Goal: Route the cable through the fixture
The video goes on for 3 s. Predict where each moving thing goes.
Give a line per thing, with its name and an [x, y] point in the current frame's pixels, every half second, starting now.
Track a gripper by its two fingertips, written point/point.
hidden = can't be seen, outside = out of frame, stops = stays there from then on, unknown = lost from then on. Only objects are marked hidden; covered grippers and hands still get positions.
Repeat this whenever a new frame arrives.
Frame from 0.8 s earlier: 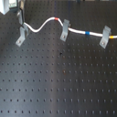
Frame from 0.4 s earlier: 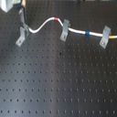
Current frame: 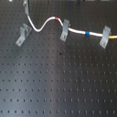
robot gripper: [27, 15]/[29, 14] [26, 16]/[28, 15] [23, 19]/[25, 18] [24, 24]/[26, 23] [24, 24]/[26, 23] [23, 25]/[26, 24] [23, 25]/[25, 24]

